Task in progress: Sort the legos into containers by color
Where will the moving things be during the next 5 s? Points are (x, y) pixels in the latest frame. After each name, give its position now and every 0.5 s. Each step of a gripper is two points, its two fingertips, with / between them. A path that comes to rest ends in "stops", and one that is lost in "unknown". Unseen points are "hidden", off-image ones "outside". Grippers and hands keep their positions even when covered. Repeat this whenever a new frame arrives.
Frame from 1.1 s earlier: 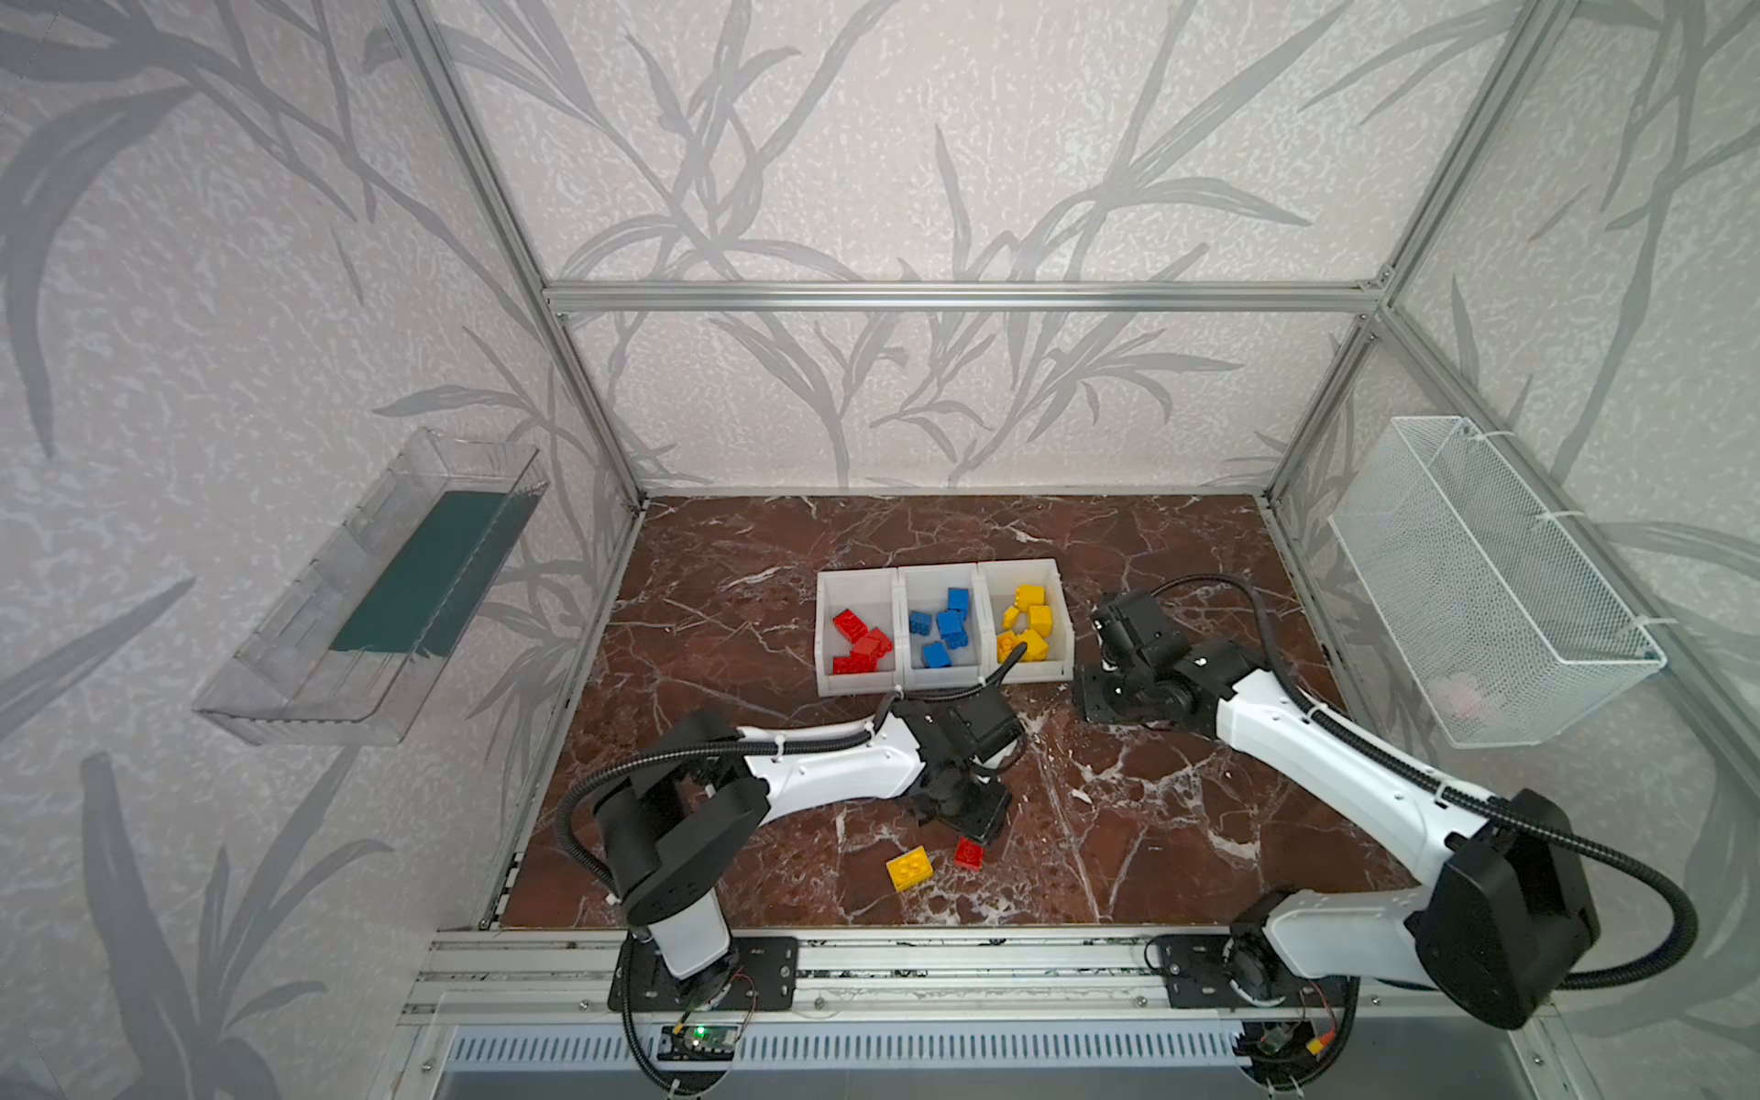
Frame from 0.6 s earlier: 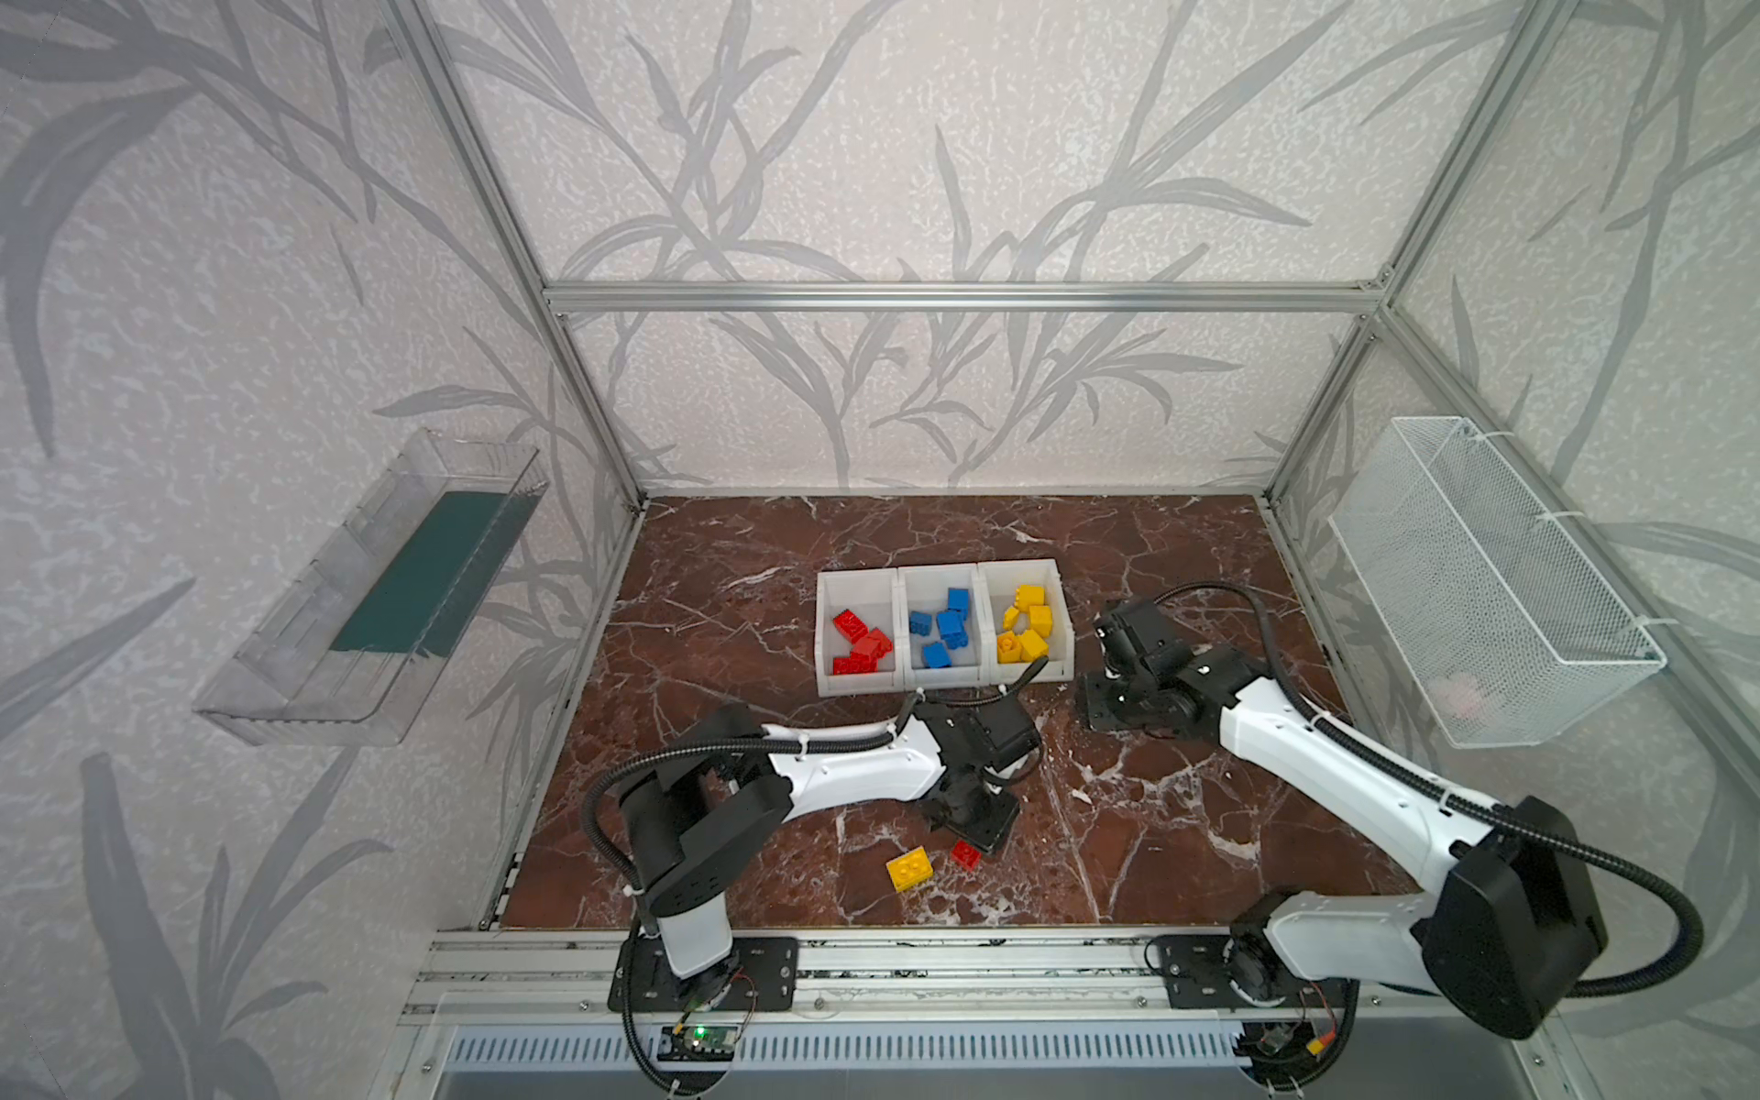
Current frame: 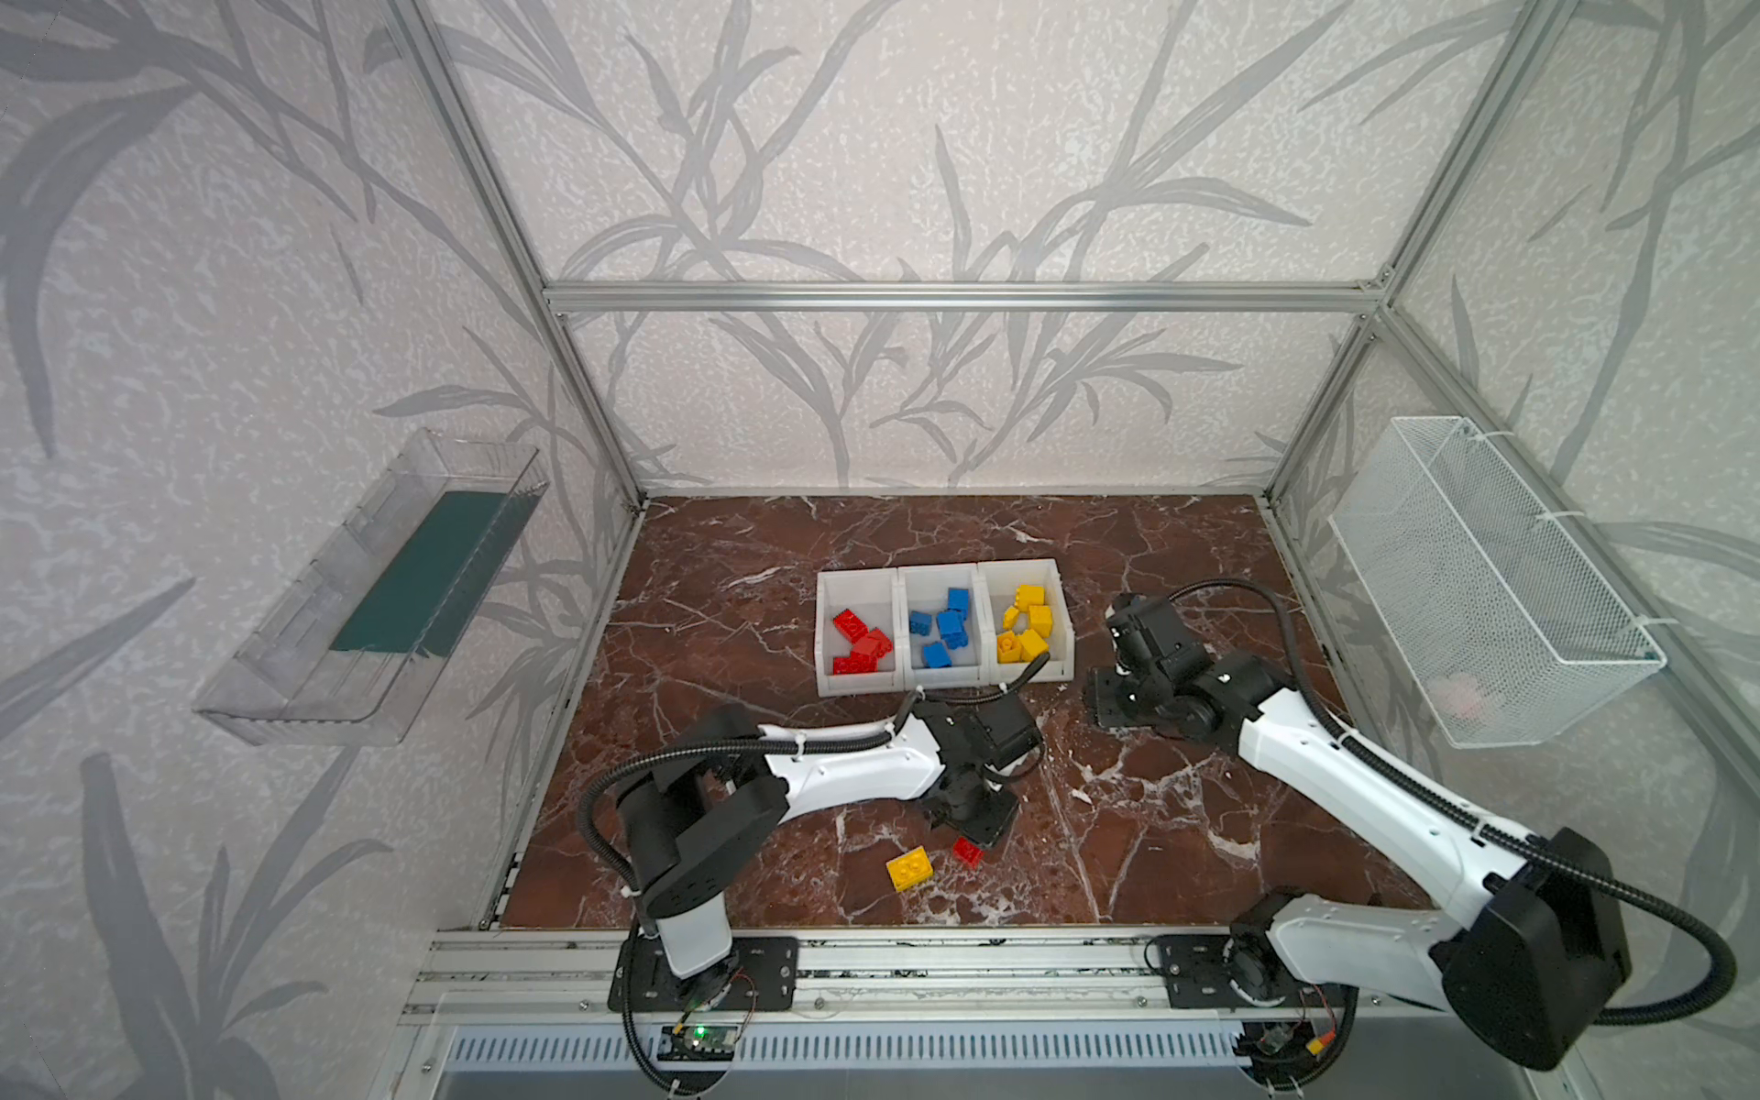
red lego brick: (965, 850) (923, 696) (873, 625) (858, 618) stops
robot's left gripper: (975, 821)/(992, 833) (940, 639)/(958, 645) (851, 592)/(871, 593) (844, 595)/(881, 595) (787, 641)/(829, 634) (764, 671)/(807, 660) (758, 680)/(802, 668) stops
robot's right gripper: (1084, 695)/(1126, 696) (1095, 694)/(1138, 695) (1096, 691)/(1138, 691) (1089, 691)/(1132, 691) (1004, 759)/(1043, 744) (899, 850)/(936, 821) (895, 880)/(934, 847) (886, 890)/(924, 857) (893, 893)/(929, 861) (898, 886)/(926, 860) (971, 689)/(1003, 677)

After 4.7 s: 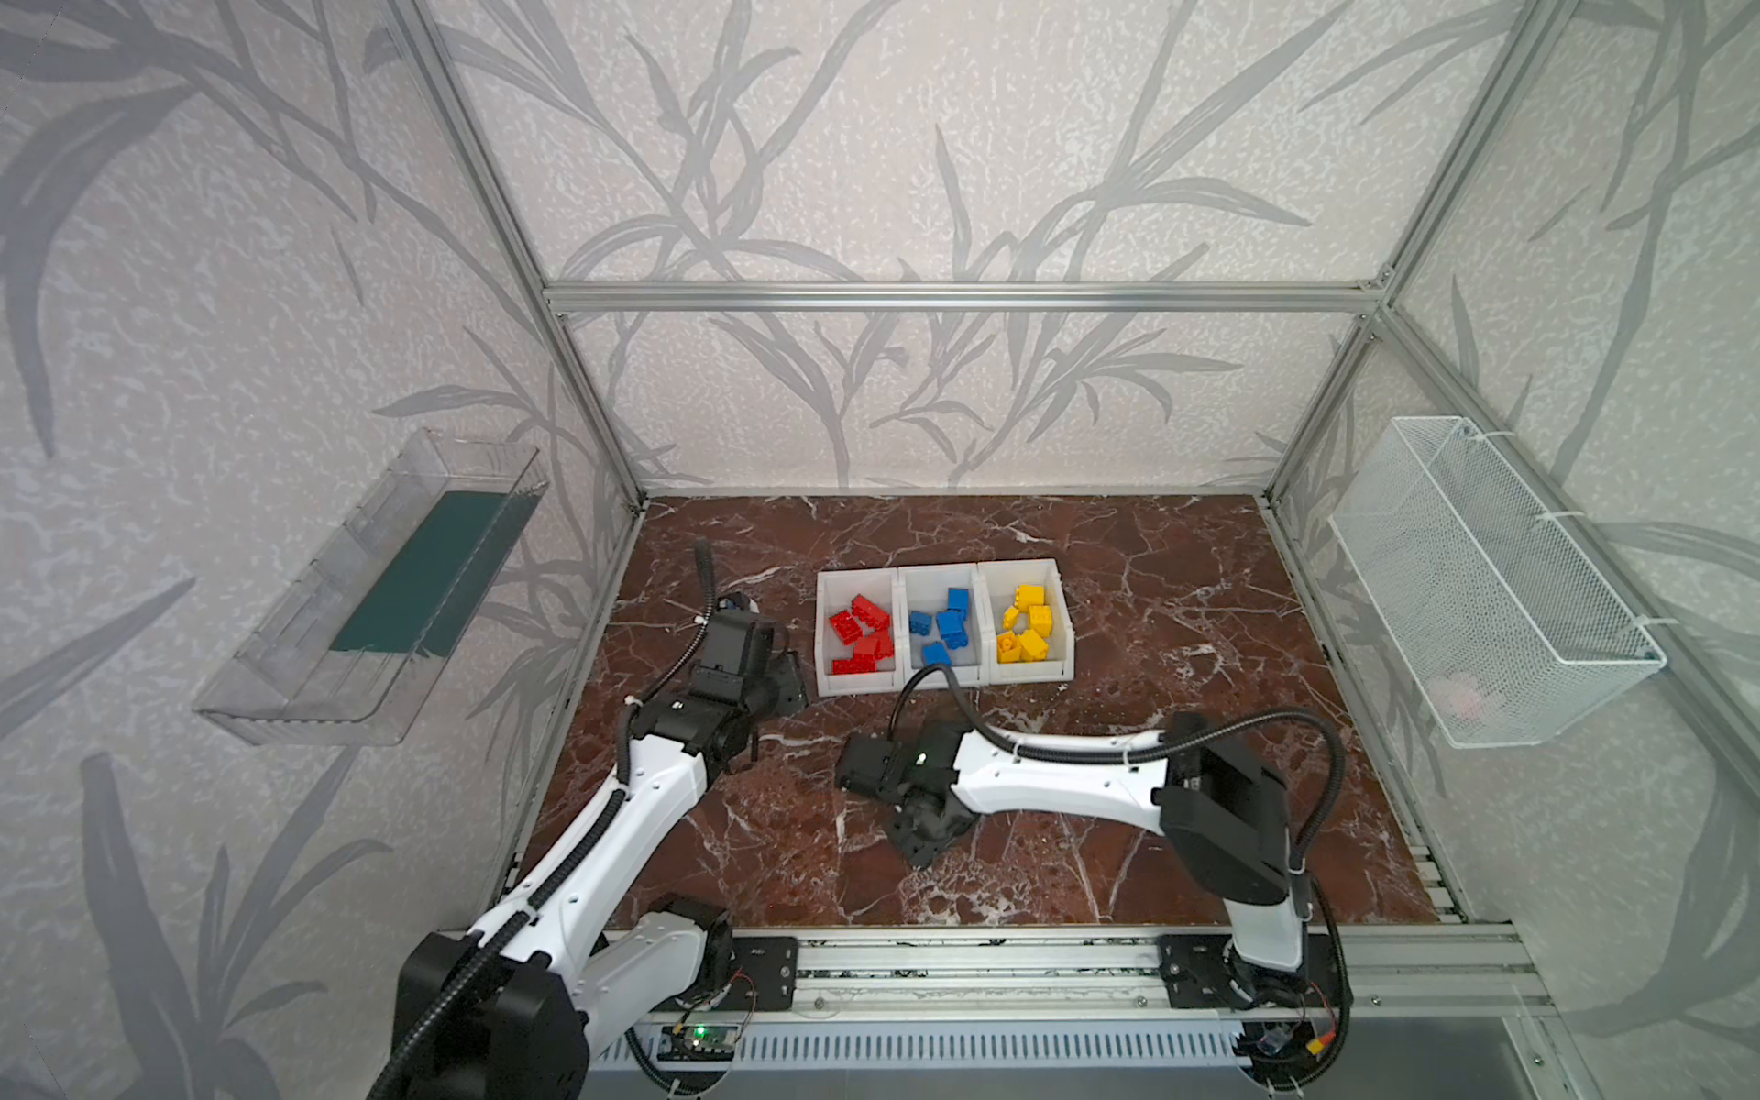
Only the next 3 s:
robot's left gripper: (754, 684)/(799, 671) (754, 685)/(798, 672) (753, 683)/(798, 669) (729, 663)/(782, 648) (664, 690)/(733, 667) (668, 647)/(735, 630) (686, 641)/(752, 629)
robot's right gripper: (916, 849)/(945, 825) (997, 631)/(1029, 624) (988, 611)/(1027, 605) (1022, 569)/(1072, 561) (1156, 642)/(1230, 645) (1147, 655)/(1214, 657) (1140, 641)/(1206, 641)

